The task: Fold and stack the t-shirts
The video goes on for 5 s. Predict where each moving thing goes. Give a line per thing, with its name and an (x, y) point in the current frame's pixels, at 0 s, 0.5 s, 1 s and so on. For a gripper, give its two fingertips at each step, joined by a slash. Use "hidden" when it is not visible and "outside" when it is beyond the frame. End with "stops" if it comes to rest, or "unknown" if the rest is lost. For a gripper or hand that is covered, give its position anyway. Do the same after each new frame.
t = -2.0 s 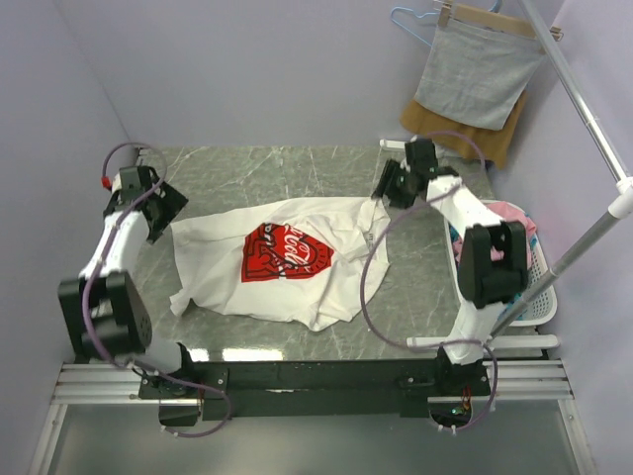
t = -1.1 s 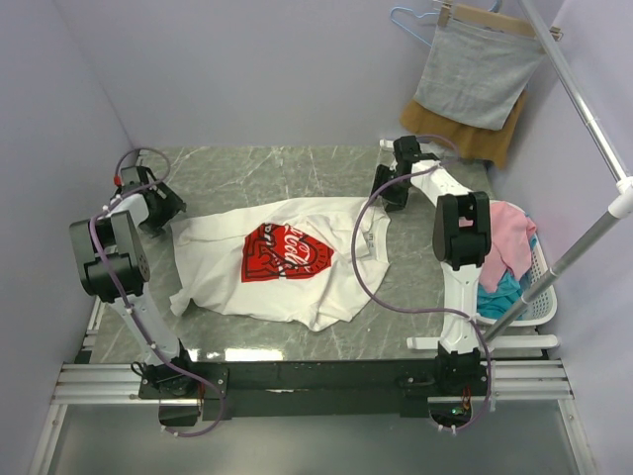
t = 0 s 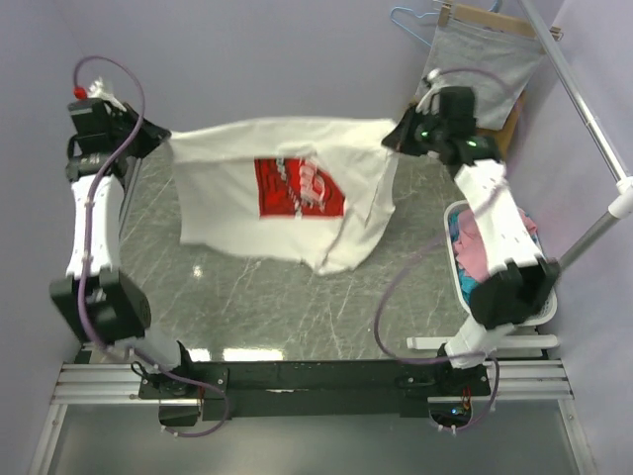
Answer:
white t-shirt with red logo: (287, 191) (299, 183) (288, 277) (293, 266) (298, 232) (297, 232) (297, 232) (294, 233) (281, 246) (276, 252) (276, 252)
robot's left gripper: (168, 133)/(168, 133) (142, 133)/(142, 133) (134, 168)/(134, 168) (179, 209)/(179, 209) (182, 182)/(183, 181) (167, 188)/(186, 169) (226, 234)/(246, 218) (221, 262)/(243, 245) (198, 274)/(223, 254) (193, 251)/(219, 231) (254, 271)/(281, 264)
robot's right gripper: (384, 143)/(384, 143) (412, 152)/(412, 152) (416, 184)/(416, 184) (363, 194)/(363, 194) (360, 157)/(368, 159) (371, 158)/(389, 164) (364, 214)/(383, 220) (353, 253)/(373, 255) (336, 293)/(356, 292) (358, 286)/(382, 289) (370, 314)/(393, 321)

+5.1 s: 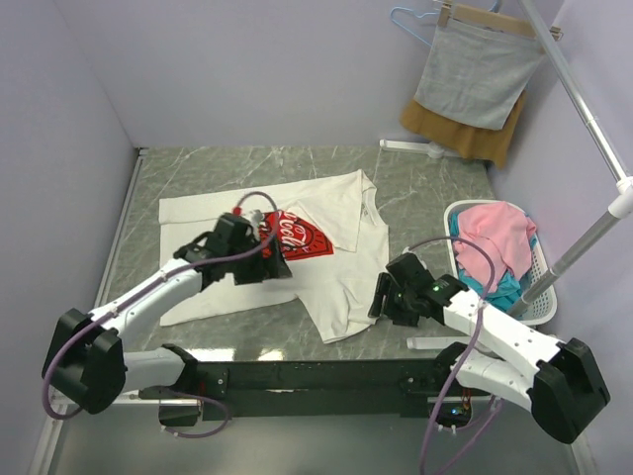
robot's left gripper: (263, 279)/(290, 274) (297, 328)/(325, 332) (316, 327)/(338, 330) (323, 332)/(323, 332) (286, 335)/(318, 342) (237, 319)/(268, 304) (215, 333)/(240, 308) (207, 329)/(227, 304) (208, 307)/(208, 307) (214, 294)/(214, 294) (213, 278)/(217, 275)
robot's right gripper: (370, 314)/(393, 321) (370, 294)/(391, 303) (363, 288)/(382, 297) (374, 300)/(375, 300) (378, 294)/(398, 301) (369, 328)/(390, 334) (363, 340)/(384, 345) (353, 345)/(365, 348) (359, 346)/(359, 346) (354, 320)/(354, 320) (360, 267)/(360, 267)

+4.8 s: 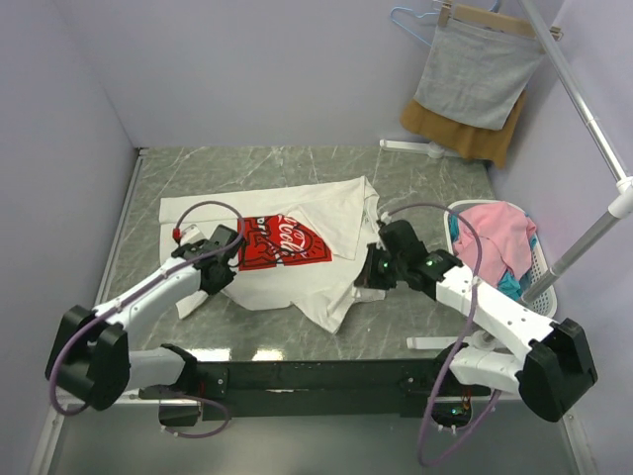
white t-shirt with red logo: (274, 250) (273, 240) (272, 235) stops
robot's left gripper: (216, 285)/(220, 282) (202, 261)/(207, 258) (204, 250)/(209, 248) (192, 247)/(208, 239) (188, 245)/(205, 235) (190, 250)/(207, 241) (191, 251)/(208, 243) (192, 252)/(208, 244) (189, 253)/(206, 245) (178, 274)/(201, 259) (167, 288)/(186, 268)
robot's right gripper: (356, 284)/(356, 284) (359, 243)/(359, 243) (358, 216)/(358, 216) (351, 196)/(370, 201) (313, 200)/(332, 202) (320, 215)/(339, 213) (324, 217)/(324, 217) (327, 203)/(327, 203) (315, 189)/(330, 189) (295, 208)/(311, 205) (294, 234)/(309, 232)

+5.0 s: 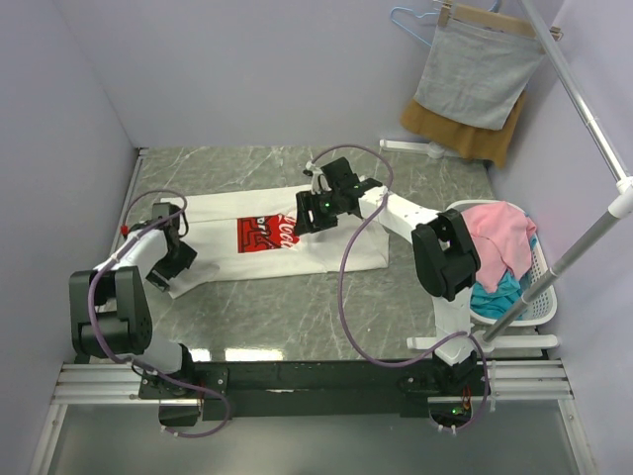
white t-shirt with red logo: (272, 234) (271, 236) (271, 237) (271, 237) (271, 236) (272, 235) (271, 237) (271, 236) (277, 236) (290, 237) (296, 260)
robot's left gripper: (167, 288)/(186, 268) (176, 301)/(188, 278) (178, 297)/(180, 294) (174, 300)/(180, 290) (177, 296)/(177, 296) (155, 261)/(156, 261) (138, 277)/(167, 256) (176, 216)/(203, 198) (194, 244)/(221, 229) (242, 270)/(272, 260) (262, 291)/(296, 287)
robot's right gripper: (294, 234)/(309, 232) (294, 235)/(308, 232) (294, 235)/(309, 232) (295, 236)/(310, 233) (296, 236)/(311, 233) (296, 236)/(311, 233) (302, 234)/(317, 231) (341, 216)/(357, 220) (336, 221)/(352, 226) (321, 197)/(338, 203) (322, 164)/(339, 172)

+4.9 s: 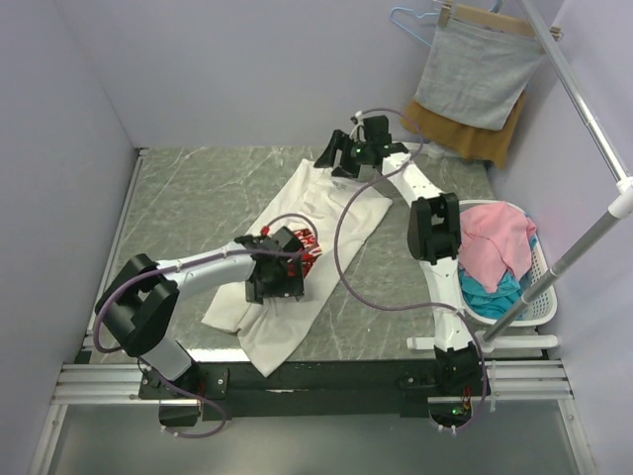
white t-shirt with red logo: (297, 260) (294, 260) (292, 260) (282, 251) (270, 238) stops
robot's left gripper: (264, 301)/(297, 297) (307, 158)/(336, 155) (324, 213)/(347, 214) (303, 189)/(325, 184) (260, 171)/(282, 161) (228, 171)/(255, 158) (220, 271)/(248, 254) (207, 316)/(232, 292) (196, 330)/(217, 300) (201, 325)/(218, 301) (210, 318)/(219, 307)
robot's right gripper: (316, 166)/(332, 174) (364, 162)/(386, 168) (349, 215)/(372, 222) (308, 256)/(330, 255) (295, 283)/(318, 277) (321, 263)/(347, 262) (326, 283)/(349, 284) (325, 299)/(347, 300) (324, 304)/(345, 305) (323, 306)/(344, 307) (320, 309)/(335, 311)

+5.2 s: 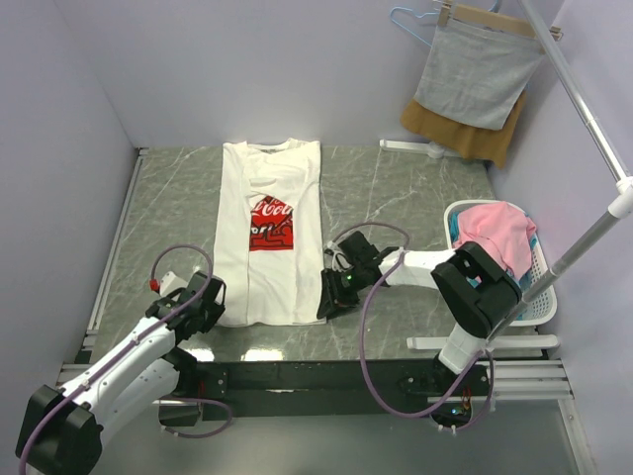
white t-shirt with red logo: (269, 237) (270, 237) (274, 237) (274, 237) (274, 234) (275, 223) (275, 213) (274, 207) stops
robot's left gripper: (214, 317)/(219, 310) (223, 314)/(223, 314) (221, 328)/(239, 308) (232, 321)/(232, 321) (238, 308)/(238, 308) (233, 290)/(233, 290) (221, 245)/(222, 245) (221, 220)/(235, 211) (208, 217)/(231, 202) (231, 230)/(253, 217) (237, 221)/(259, 210)
robot's right gripper: (318, 316)/(325, 317) (328, 312)/(328, 312) (330, 313)/(341, 313) (327, 315)/(327, 315) (329, 311)/(329, 311) (322, 286)/(322, 286) (318, 227)/(318, 227) (317, 212)/(323, 213) (320, 193)/(334, 197) (296, 212)/(309, 215) (298, 222)/(311, 225)

